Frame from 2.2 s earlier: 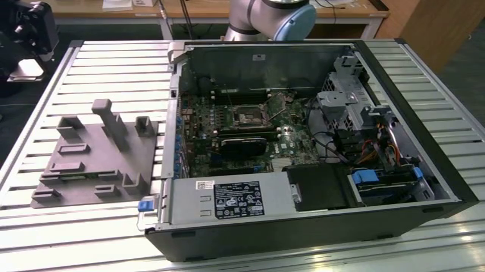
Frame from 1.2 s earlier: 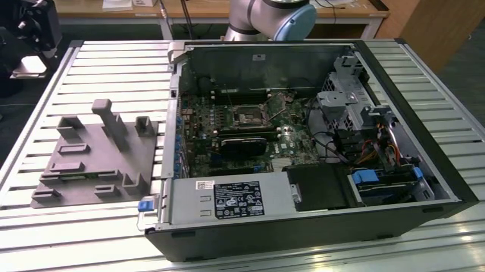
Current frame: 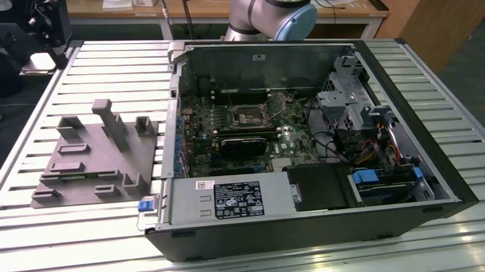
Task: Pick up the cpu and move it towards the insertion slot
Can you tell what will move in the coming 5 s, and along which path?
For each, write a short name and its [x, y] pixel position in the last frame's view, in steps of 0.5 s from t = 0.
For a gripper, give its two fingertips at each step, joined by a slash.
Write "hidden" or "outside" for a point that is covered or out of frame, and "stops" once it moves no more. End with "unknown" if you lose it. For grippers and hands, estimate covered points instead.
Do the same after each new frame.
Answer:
silver CPU chip: [40, 63] [47, 63] [55, 63] [62, 63] [68, 63] [74, 63] [80, 63] [87, 62] [94, 62] [100, 62] [108, 62]
gripper: [62, 68]/[31, 67] [69, 67]/[38, 67] [76, 67]/[45, 67] [82, 67]/[51, 67] [89, 67]/[58, 67] [94, 67]/[63, 67] [100, 67]/[69, 67] [106, 67]/[75, 66] [113, 66]/[82, 66] [120, 66]/[90, 66] [127, 66]/[96, 66]

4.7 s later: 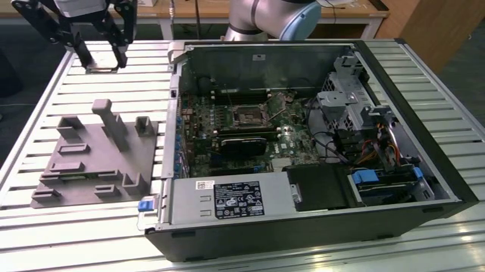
silver CPU chip: [103, 62] [111, 62] [118, 61] [125, 61] [133, 61] [140, 60] [146, 60] [153, 59] [160, 58] [166, 57] [173, 56]
gripper: [123, 66]/[92, 66] [129, 66]/[99, 66] [137, 66]/[107, 66] [144, 66]/[114, 65] [151, 65]/[122, 65] [158, 64]/[129, 64] [164, 63]/[135, 63] [171, 63]/[142, 62] [177, 62]/[148, 62] [183, 61]/[155, 61] [189, 60]/[161, 60]

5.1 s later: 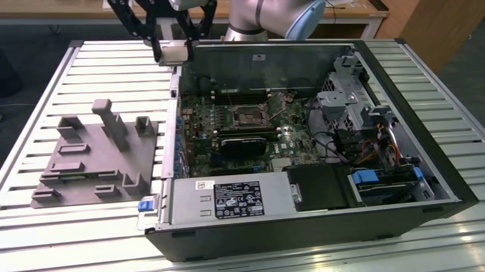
silver CPU chip: [174, 56] [180, 55] [187, 54] [195, 53] [201, 51] [208, 50] [214, 48] [220, 47] [224, 44] [227, 42] [229, 39]
gripper: [191, 60]/[162, 60] [197, 59]/[169, 59] [203, 59]/[176, 58] [211, 58]/[183, 57] [217, 57]/[190, 57] [223, 56]/[196, 55] [230, 54]/[203, 53] [235, 52]/[209, 51] [238, 49]/[213, 49] [240, 47]/[214, 46] [242, 44]/[217, 43]

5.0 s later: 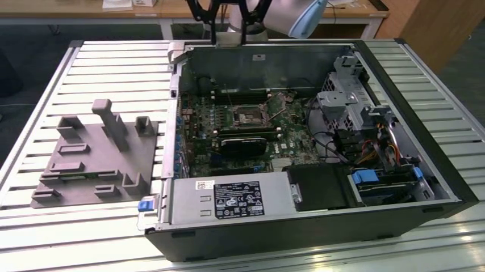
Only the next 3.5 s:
silver CPU chip: [229, 39] [232, 37] [236, 36] [244, 36] [251, 36] [256, 36] [260, 36] [263, 36]
gripper: [242, 44]/[217, 43] [244, 41]/[219, 40] [249, 41]/[225, 40] [257, 41]/[233, 40] [264, 41]/[240, 40] [269, 41]/[245, 41] [273, 41]/[249, 41] [276, 41]/[252, 41]

